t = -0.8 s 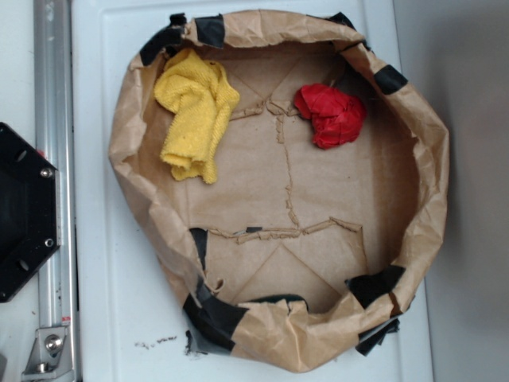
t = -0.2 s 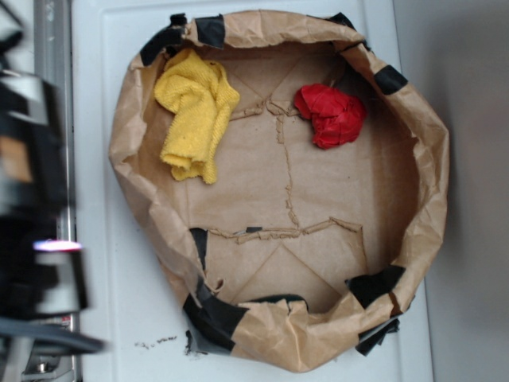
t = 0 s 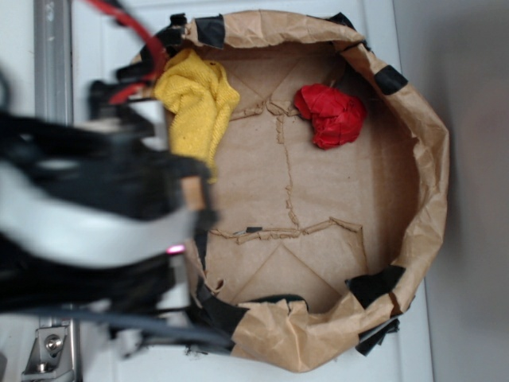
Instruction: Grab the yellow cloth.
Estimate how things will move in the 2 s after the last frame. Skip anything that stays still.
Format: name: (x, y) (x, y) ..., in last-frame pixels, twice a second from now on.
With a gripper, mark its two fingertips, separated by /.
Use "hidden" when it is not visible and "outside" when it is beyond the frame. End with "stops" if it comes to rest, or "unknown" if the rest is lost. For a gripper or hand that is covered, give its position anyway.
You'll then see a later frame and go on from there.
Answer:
black robot gripper: (177, 255)/(153, 134) (225, 209)/(223, 106) (241, 170)/(253, 84) (209, 146)/(218, 77) (195, 125)/(199, 86)

